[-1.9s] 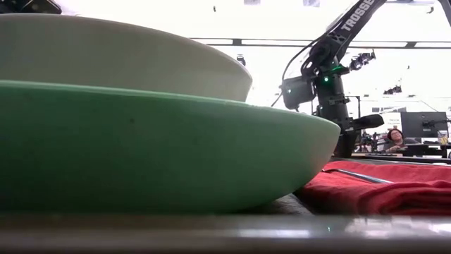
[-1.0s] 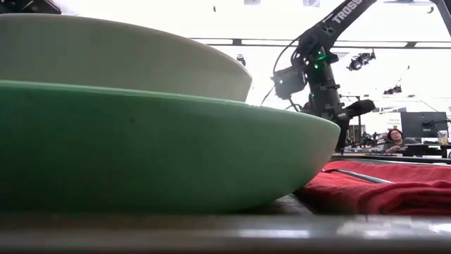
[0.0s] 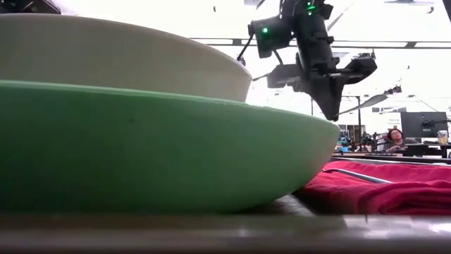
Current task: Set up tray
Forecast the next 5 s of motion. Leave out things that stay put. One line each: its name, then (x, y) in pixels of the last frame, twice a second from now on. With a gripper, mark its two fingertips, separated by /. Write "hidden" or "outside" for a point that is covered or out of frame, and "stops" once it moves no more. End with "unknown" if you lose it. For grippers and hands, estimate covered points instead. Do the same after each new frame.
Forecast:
metal spoon: (352, 109) (368, 93) (377, 76) (359, 62) (347, 75) (364, 97) (372, 107) (374, 117) (376, 127) (368, 144) (331, 179)
robot's right gripper: (334, 121)/(334, 121) (349, 114)/(349, 114) (348, 107)/(348, 107) (315, 106)/(315, 106) (305, 116)/(305, 116) (310, 138)/(310, 138) (307, 145)/(307, 145) (313, 158)/(313, 158) (312, 162)/(312, 162) (317, 171)/(317, 171) (308, 183)/(308, 183)

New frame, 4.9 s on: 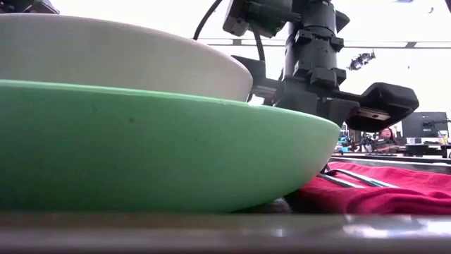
robot's right gripper: (308, 183)/(308, 183) (303, 182)/(303, 182) (305, 181)/(305, 181) (304, 180)/(304, 180) (304, 180)/(304, 180) (299, 177)/(312, 180) (289, 166)/(308, 170) (298, 137)/(315, 140) (332, 91)/(346, 93) (350, 74)/(361, 75) (352, 78)/(362, 78)

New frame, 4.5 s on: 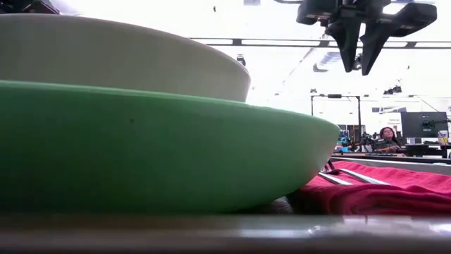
robot's right gripper: (350, 74)/(361, 75) (352, 78)/(362, 78) (370, 92)/(379, 90) (414, 115)/(424, 111) (399, 138)/(410, 137) (391, 152)/(402, 152) (395, 159)/(405, 160) (382, 163)/(392, 163) (384, 161)/(392, 159) (389, 160)/(398, 158) (394, 163)/(403, 160)

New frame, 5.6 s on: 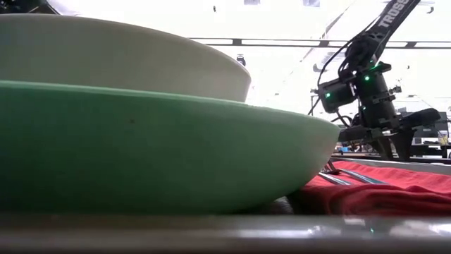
knife with cream handle: hidden hidden hidden (390, 164) (396, 161) (404, 154) (399, 131) (394, 109) (392, 94) (394, 87) (395, 80)
robot's right gripper: (399, 176)/(408, 174) (398, 175)/(406, 174) (398, 175)/(400, 175) (376, 164)/(378, 164) (380, 164)/(382, 163) (391, 163)/(394, 162) (393, 150)/(396, 149) (364, 116)/(366, 115) (377, 108)/(380, 108) (361, 102)/(364, 102) (350, 113)/(354, 114)

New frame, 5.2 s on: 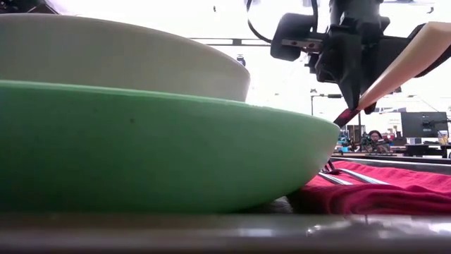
knife with cream handle: (396, 76) (398, 92) (400, 108) (402, 124) (405, 132) (405, 146) (403, 169) (404, 172) stops
robot's right gripper: (357, 110)/(361, 111) (361, 106)/(366, 107) (364, 124)/(369, 125) (366, 147)/(371, 148) (375, 151)/(380, 151) (374, 152)/(379, 152) (379, 176)/(384, 177) (378, 178)/(383, 178) (371, 177)/(385, 178) (370, 165)/(388, 167) (343, 128)/(359, 131)

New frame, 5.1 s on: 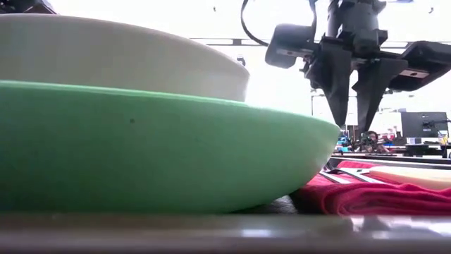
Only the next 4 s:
robot's left gripper: (63, 69)/(57, 66) (62, 69)/(56, 66) (71, 53)/(65, 49) (71, 25)/(64, 20) outside outside outside outside outside
robot's right gripper: (343, 127)/(359, 130) (328, 97)/(339, 101) (331, 44)/(337, 49) (334, 21)/(338, 27) (347, 15)/(351, 21) (352, 14)/(355, 20) (355, 9)/(358, 15) (363, 16)/(365, 21) (374, 43)/(375, 49)

